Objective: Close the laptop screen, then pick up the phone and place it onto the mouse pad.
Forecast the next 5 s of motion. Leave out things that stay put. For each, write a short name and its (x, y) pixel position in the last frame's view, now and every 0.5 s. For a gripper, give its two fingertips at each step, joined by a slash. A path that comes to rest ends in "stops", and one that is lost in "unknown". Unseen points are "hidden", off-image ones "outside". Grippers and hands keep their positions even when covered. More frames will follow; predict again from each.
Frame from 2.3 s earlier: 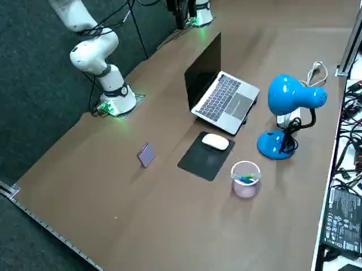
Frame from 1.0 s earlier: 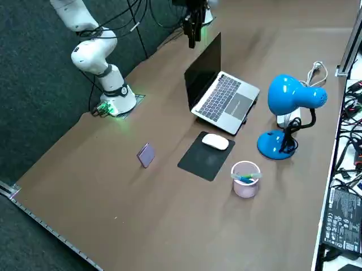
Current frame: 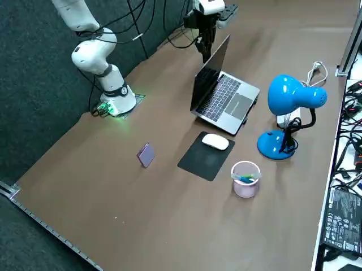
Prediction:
silver laptop: (222, 90) (224, 97) (226, 101) stops
robot gripper: (206, 64)/(209, 62) (215, 77)/(217, 74) (219, 92)/(222, 89) (223, 99)/(225, 96) (213, 104)/(217, 100) (196, 111)/(202, 104) (180, 119)/(187, 111) (167, 129)/(168, 123) (153, 139)/(149, 134) (149, 146)/(143, 141) (148, 150)/(143, 146)

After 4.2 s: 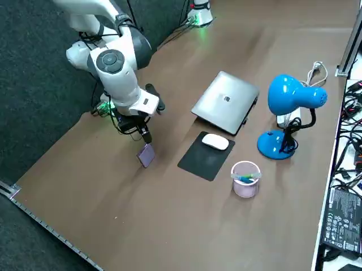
purple folding phone: (146, 155) (146, 155) (147, 156) (147, 156) (169, 151) (189, 148) (199, 153) (209, 157) (214, 159) stops
robot gripper: (149, 143)/(143, 138) (149, 147)/(143, 143) (148, 151)/(143, 148) (148, 156)/(144, 152) (170, 150)/(166, 147) (190, 146)/(186, 143) (200, 151)/(196, 147) (210, 156)/(206, 152) (216, 158)/(210, 154) (217, 159)/(209, 154) (217, 157)/(207, 151)

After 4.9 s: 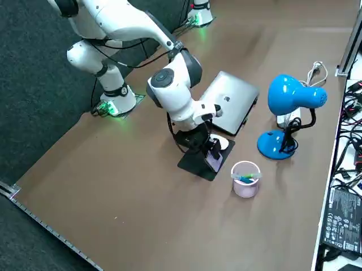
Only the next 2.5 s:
purple folding phone: (214, 160) (211, 160) (208, 160) stops
robot gripper: (218, 159)/(208, 154) (215, 145)/(206, 138) (213, 130)/(204, 122) (209, 114)/(203, 104) (203, 87)/(204, 68) (208, 56)/(215, 39)

